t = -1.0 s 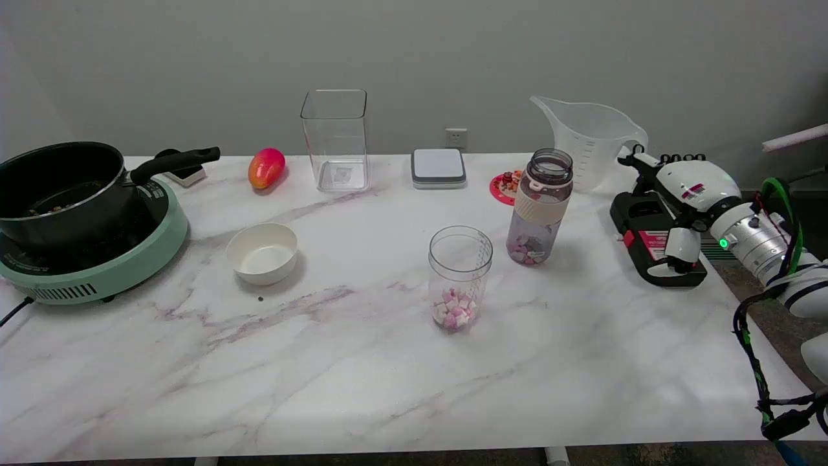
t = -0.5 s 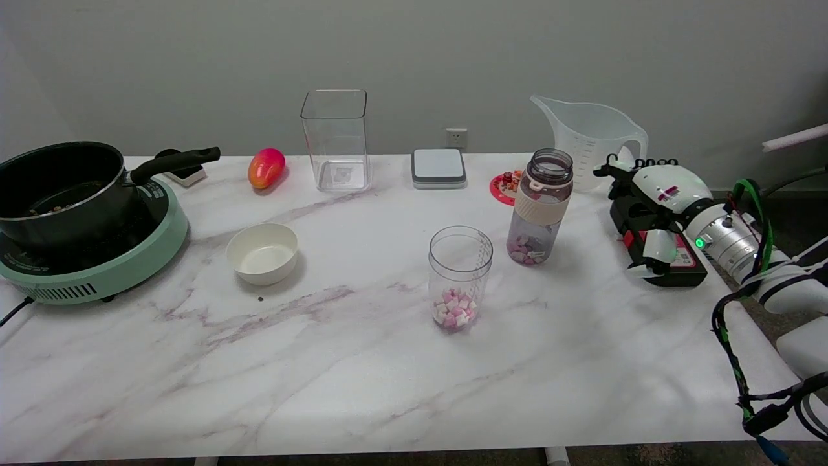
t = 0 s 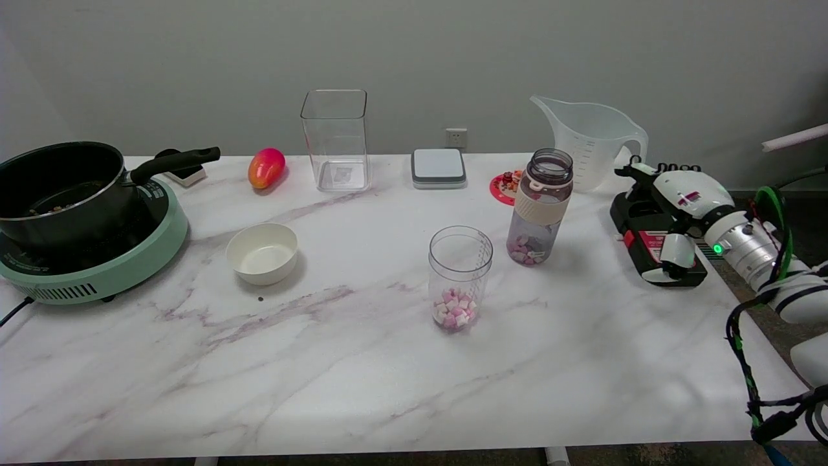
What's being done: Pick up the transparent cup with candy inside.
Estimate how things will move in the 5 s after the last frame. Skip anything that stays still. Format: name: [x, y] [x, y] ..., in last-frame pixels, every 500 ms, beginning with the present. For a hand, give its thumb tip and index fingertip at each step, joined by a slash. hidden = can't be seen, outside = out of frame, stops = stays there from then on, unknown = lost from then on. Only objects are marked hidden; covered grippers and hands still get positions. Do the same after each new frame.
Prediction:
black and white five-fingered robot hand: [643, 274]/[615, 171] [661, 296]/[638, 189] [637, 294]/[628, 197] [612, 291]/[618, 205] [587, 289]/[608, 214] [564, 304]/[580, 225] [540, 319]/[551, 237] [515, 320]/[520, 236] [485, 311]/[486, 228] [466, 318]/[462, 221] [454, 319]/[450, 217]

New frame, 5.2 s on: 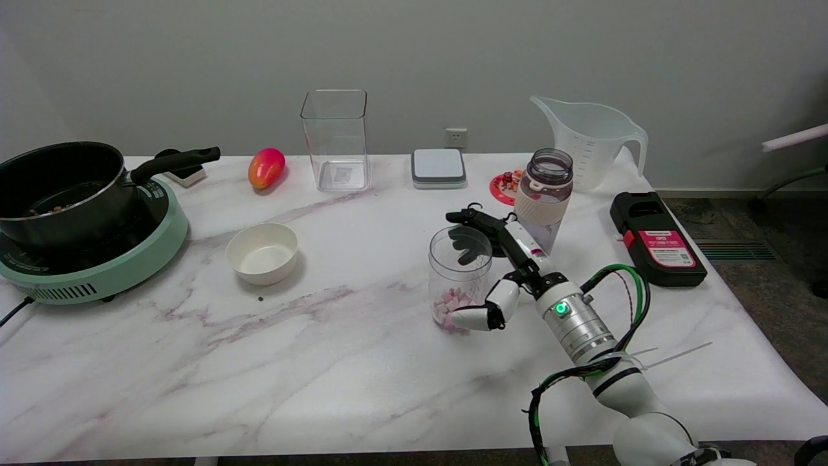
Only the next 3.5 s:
black and white five-fingered robot hand: [450, 315]/[446, 216] [449, 310]/[446, 221] [449, 306]/[447, 225] [448, 304]/[449, 225] [445, 301]/[447, 227] [439, 297]/[444, 229] [433, 291]/[442, 235] [427, 286]/[442, 242]

